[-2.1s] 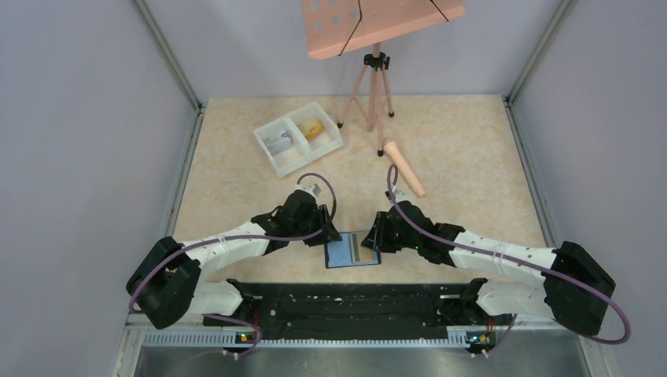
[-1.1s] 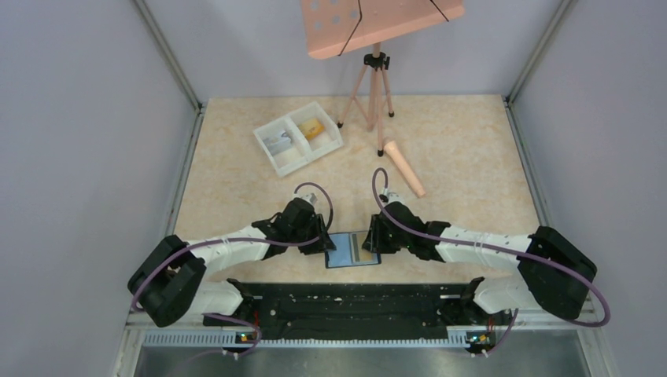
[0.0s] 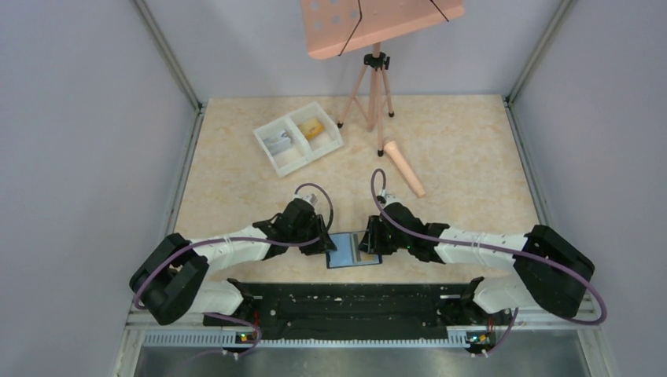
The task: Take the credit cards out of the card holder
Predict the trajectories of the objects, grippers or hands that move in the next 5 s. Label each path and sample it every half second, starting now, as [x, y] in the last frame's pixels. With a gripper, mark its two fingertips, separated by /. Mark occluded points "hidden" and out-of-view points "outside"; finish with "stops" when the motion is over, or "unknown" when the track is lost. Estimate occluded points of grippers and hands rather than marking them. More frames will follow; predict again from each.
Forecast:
gold credit card: [365, 248] [365, 248] [365, 248] [365, 248] [365, 248] [365, 248] [365, 248] [365, 248] [366, 247] [361, 247] [349, 249]
robot's right gripper: [358, 248]/[364, 248] [365, 249]/[371, 249] [367, 249]/[373, 249] [366, 249]/[372, 249] [360, 249]/[366, 249] [358, 248]/[364, 249] [366, 247]/[375, 247] [362, 248]/[370, 248] [358, 248]/[364, 248] [347, 247]/[353, 247] [341, 250]/[347, 250]

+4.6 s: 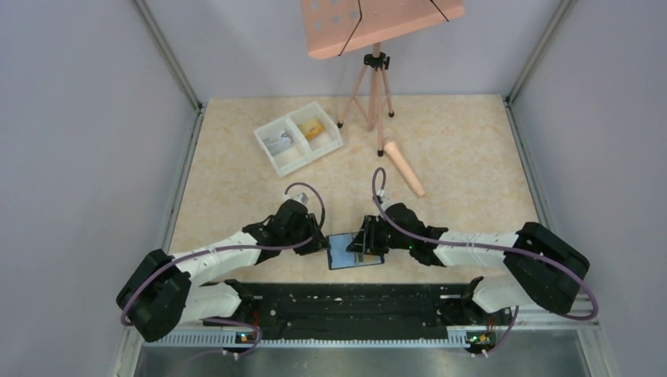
gold credit card: [360, 247] [346, 249] [343, 250] [344, 251] [345, 251] [347, 252] [351, 251] [355, 250] [355, 252] [358, 251] [368, 247]
robot's left gripper: [323, 248]/[329, 246] [319, 246]/[325, 244] [331, 248]/[334, 247] [335, 250]/[336, 250] stops
robot's right gripper: [347, 249]/[352, 249] [338, 250]/[345, 250] [349, 244]/[353, 244] [349, 246]/[353, 247] [349, 248]/[352, 248] [355, 250]/[355, 250] [358, 251]/[358, 251] [366, 248]/[366, 248] [364, 251]/[364, 251] [365, 251]/[365, 251] [377, 246]/[377, 246]

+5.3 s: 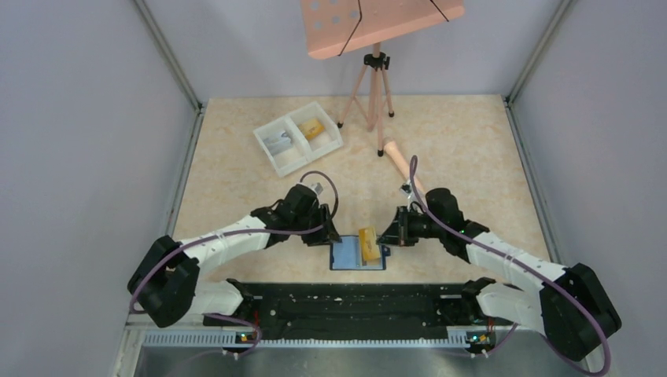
gold credit card: [369, 245] [363, 254] [361, 256] [357, 248] [339, 216] [288, 155] hidden hidden hidden hidden hidden
robot's left gripper: [332, 242]/[340, 240] [345, 234]/[352, 235] [352, 241]/[356, 242] [356, 243]/[356, 243] [325, 196]/[325, 196] [272, 149]/[272, 149] [284, 126]/[284, 126] [296, 124]/[296, 124] [300, 129]/[300, 129] stops
robot's right gripper: [377, 241]/[377, 241] [371, 250]/[371, 250] [369, 252]/[369, 252] [369, 252]/[369, 252] [369, 237]/[378, 229] [372, 228]/[385, 221] stops

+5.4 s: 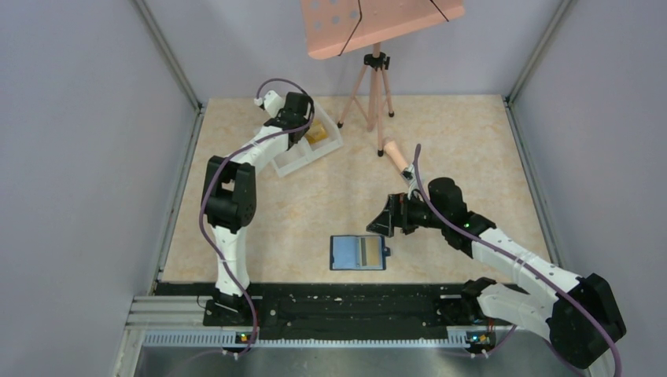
robot's left gripper: [299, 127]/[299, 127] [300, 122]/[300, 122] [302, 118]/[302, 118] [300, 120]/[300, 120] [299, 121]/[299, 121] [298, 121]/[300, 119] [298, 121]/[301, 118] [292, 119]/[296, 116] [314, 192]/[319, 190] [333, 242]/[337, 241] [335, 249]/[338, 248]
robot's right gripper: [367, 227]/[384, 222] [367, 227]/[384, 222] [367, 227]/[384, 222] [367, 227]/[384, 222] [367, 226]/[384, 220] [367, 226]/[384, 221] [367, 225]/[384, 220] [368, 223]/[385, 223] [374, 231]/[383, 234] [370, 245]/[380, 246] [369, 247]/[378, 249]

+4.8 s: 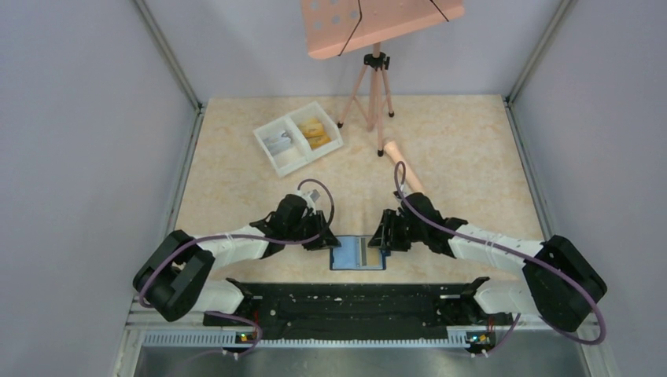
gold credit card: [370, 252] [369, 252] [366, 251] [357, 251] [349, 251] [349, 252] [349, 252] [350, 252] [351, 251] [358, 247] [358, 253]
robot's left gripper: [337, 245]/[340, 244] [335, 249]/[338, 248] [335, 251]/[338, 250] [336, 251]/[339, 250] [330, 248]/[335, 247] [333, 247]/[336, 246] [339, 251]/[339, 251] [340, 252]/[340, 252] [339, 252]/[339, 252] [338, 252]/[340, 252] [340, 234]/[349, 233]
robot's right gripper: [369, 245]/[378, 247] [368, 248]/[377, 249] [364, 246]/[373, 248] [359, 239]/[366, 242] [348, 248]/[356, 251] [351, 246]/[357, 246] [353, 248]/[358, 249] [353, 250]/[357, 251] [356, 250]/[356, 250] [364, 243]/[364, 243] [363, 245]/[363, 245]

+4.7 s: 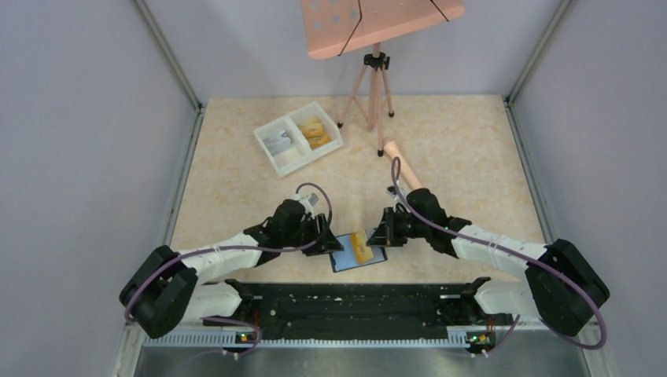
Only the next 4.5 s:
gold credit card: [362, 247] [354, 258] [343, 231] [331, 204] [319, 177] [313, 140] [314, 133] stops
robot's left gripper: [334, 250]/[343, 247] [345, 241]/[350, 242] [350, 250]/[350, 250] [348, 239]/[348, 239] [313, 174]/[313, 174] [301, 133]/[301, 133] [310, 119]/[310, 119] [312, 122]/[312, 122] stops
robot's right gripper: [367, 243]/[367, 243] [360, 251]/[360, 251] [362, 258]/[362, 258] [361, 251]/[365, 247] [366, 239]/[378, 231] [365, 238]/[378, 231] stops

